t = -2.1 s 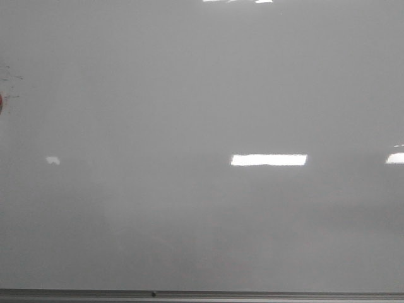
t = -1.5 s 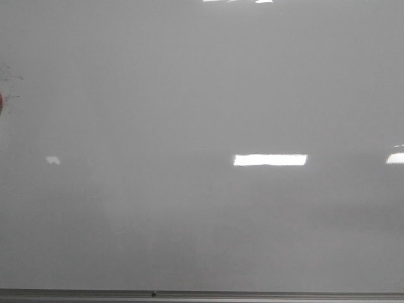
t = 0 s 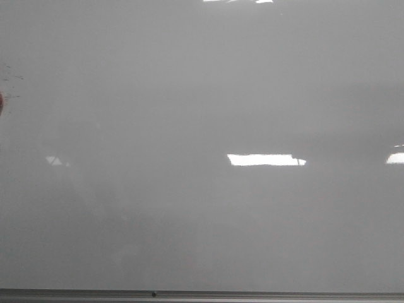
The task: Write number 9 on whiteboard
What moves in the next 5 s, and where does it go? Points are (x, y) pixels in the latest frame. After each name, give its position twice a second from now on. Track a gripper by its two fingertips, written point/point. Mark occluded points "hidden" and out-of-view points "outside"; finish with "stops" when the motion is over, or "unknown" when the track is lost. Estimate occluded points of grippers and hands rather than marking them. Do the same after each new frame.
black whiteboard marker with red magnet: (1, 103) (1, 102) (0, 102) (0, 104) (6, 102) (19, 92) (110, 81) (121, 85) (126, 86) (136, 83) (194, 77)
left gripper: outside outside outside outside (14, 103)/(2, 118) (14, 123)/(7, 104) (76, 133)/(70, 119) (86, 140)/(79, 126) (91, 143)/(83, 128) (96, 141)/(95, 124) (104, 145)/(128, 117)
right gripper: outside outside outside outside outside outside outside (186, 19)/(216, 54) (155, 36)/(191, 71) (149, 59)/(180, 88) (209, 52)/(236, 76)

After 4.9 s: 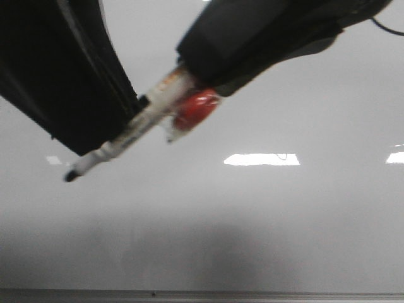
black whiteboard marker with red magnet: (175, 90) (273, 27) (275, 48) (244, 39) (206, 74) (246, 47) (247, 46) (240, 53) (233, 61) (212, 70) (184, 49)
left gripper: (104, 146)/(129, 117) (104, 138)/(121, 117) (104, 136)/(123, 116) (104, 136)/(123, 116) (105, 136)/(124, 115) (107, 134)/(126, 114) (107, 134)/(126, 114) (111, 132)/(129, 111) (114, 130)/(132, 108) (139, 93)/(159, 69) (153, 73)/(170, 50)
right gripper: (188, 62)/(220, 90) (293, 10)/(303, 23) (287, 32)/(295, 45) (256, 24)/(263, 36) (213, 59)/(222, 71) (256, 30)/(264, 42) (257, 30)/(265, 42) (251, 35)/(263, 50) (246, 40)/(260, 59) (227, 46)/(251, 67) (204, 21)/(232, 42)

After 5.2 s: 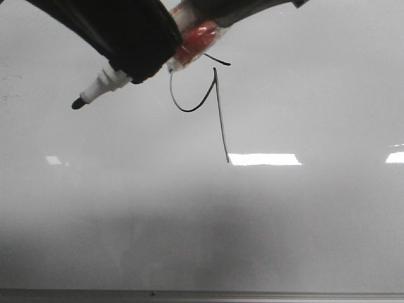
black whiteboard marker with red magnet: (172, 33) (143, 38) (113, 44) (64, 57) (2, 75) (5, 87) (8, 99) (10, 104) stops
left gripper: (153, 73)/(169, 49) (129, 70)/(133, 57) (105, 67)/(97, 65) (62, 66)/(52, 78) (8, 65)/(0, 95) (12, 87)/(8, 93) (17, 109)/(17, 90) outside outside outside outside

